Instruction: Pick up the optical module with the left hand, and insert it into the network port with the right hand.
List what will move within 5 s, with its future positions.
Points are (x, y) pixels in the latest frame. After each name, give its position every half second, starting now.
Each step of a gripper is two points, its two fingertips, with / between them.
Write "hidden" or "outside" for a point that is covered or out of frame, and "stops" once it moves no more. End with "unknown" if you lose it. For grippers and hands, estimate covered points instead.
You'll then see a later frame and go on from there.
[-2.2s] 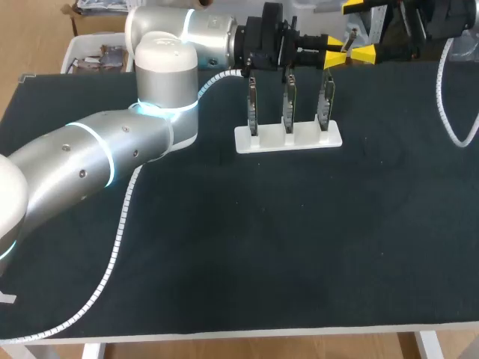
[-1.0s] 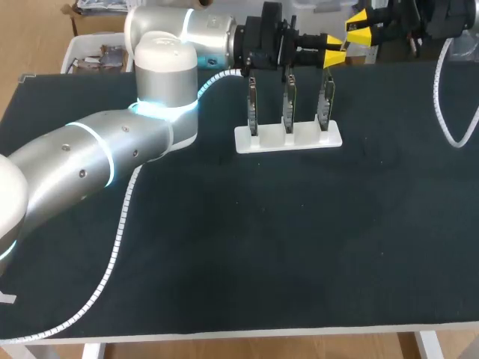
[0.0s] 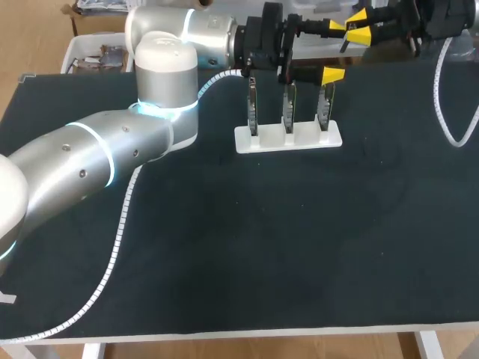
robot's left gripper: (347, 34)/(343, 71) (346, 34)/(342, 70) (343, 36)/(339, 69) (336, 54)/(333, 85) (329, 50)/(328, 80) (328, 48)/(328, 80) (325, 47)/(325, 83) (323, 43)/(323, 76) (315, 44)/(316, 75) stops

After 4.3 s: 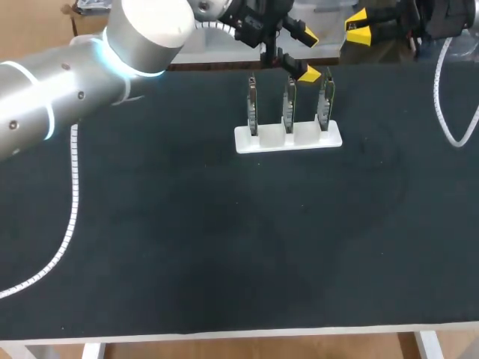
small metal optical module: (344, 39) (343, 43) (341, 48) (339, 52) (337, 51) (335, 50) (334, 49) (335, 51) (335, 53) (335, 58) (332, 59)
robot's right gripper: (347, 33)/(345, 26) (347, 33)/(345, 26) (343, 41)/(342, 34) (339, 48)/(337, 42) (335, 49)/(333, 44) (334, 45)/(332, 40) (334, 44)/(332, 39) (334, 44)/(332, 39) (335, 47)/(333, 43) (337, 53)/(335, 49) (332, 53)/(330, 48)

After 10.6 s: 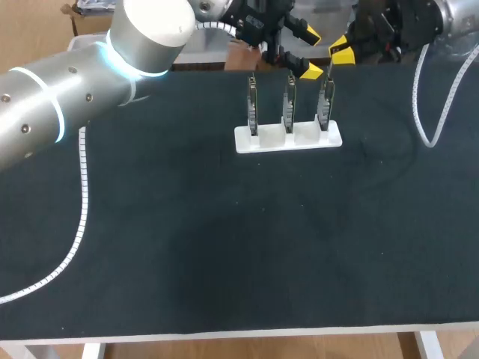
small metal optical module: (331, 64) (331, 65) (330, 66) (331, 64) (331, 65) (330, 68) (330, 70) (329, 74) stops
robot's right gripper: (332, 57)/(329, 53) (333, 60)/(331, 56) (330, 60)/(328, 56) (331, 58)/(329, 54) (332, 59)/(330, 55) (331, 61)/(329, 57) (330, 65)/(328, 61) (328, 70)/(326, 66) (330, 75)/(324, 63) (334, 82)/(321, 57) (335, 76)/(322, 49)

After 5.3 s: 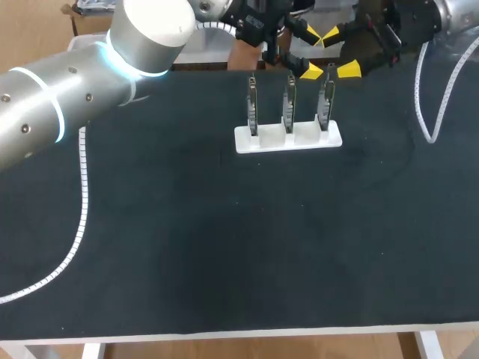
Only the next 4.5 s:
robot's right gripper: (337, 71)/(322, 44) (336, 66)/(323, 42) (330, 56)/(328, 52) (330, 56)/(330, 56) (329, 62)/(329, 61) (331, 66)/(330, 66) (328, 70)/(328, 70) (328, 70)/(328, 70) (331, 76)/(325, 64) (334, 82)/(322, 58)

